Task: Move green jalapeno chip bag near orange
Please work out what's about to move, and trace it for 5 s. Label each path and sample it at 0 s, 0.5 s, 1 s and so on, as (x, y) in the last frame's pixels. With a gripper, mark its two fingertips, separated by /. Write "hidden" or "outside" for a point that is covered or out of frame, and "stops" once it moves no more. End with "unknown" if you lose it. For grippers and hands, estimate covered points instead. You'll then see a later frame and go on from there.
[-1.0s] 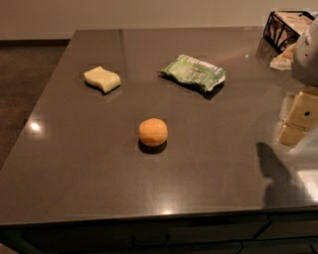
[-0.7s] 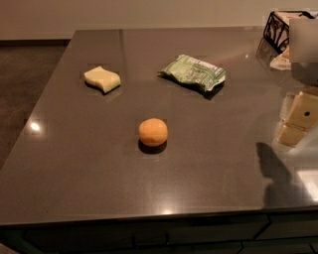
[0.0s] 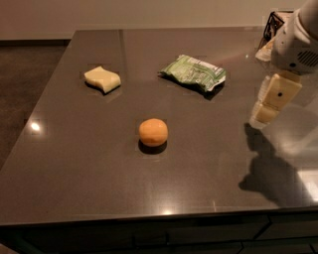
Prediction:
green jalapeno chip bag: (194, 73) (194, 73) (194, 73) (194, 73) (194, 73) (194, 73) (194, 73) (193, 73) (190, 72) (189, 69) (184, 75)
robot gripper: (255, 126)/(257, 56) (237, 109)/(247, 51) (220, 97)/(239, 49) (210, 93)/(232, 50) (205, 90)/(227, 52) (201, 90)/(222, 54) (196, 89)/(217, 57) (193, 89)/(211, 63) (195, 86)/(204, 76) (197, 82)/(203, 76) (194, 83)/(200, 77)

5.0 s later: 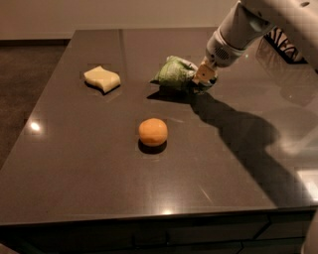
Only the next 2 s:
green jalapeno chip bag: (184, 75) (175, 84) (173, 93) (174, 100) (174, 104)
robot gripper: (194, 83)/(200, 77) (188, 91)/(194, 85) (186, 99)/(192, 92) (186, 105)/(192, 98) (187, 110)/(193, 103)

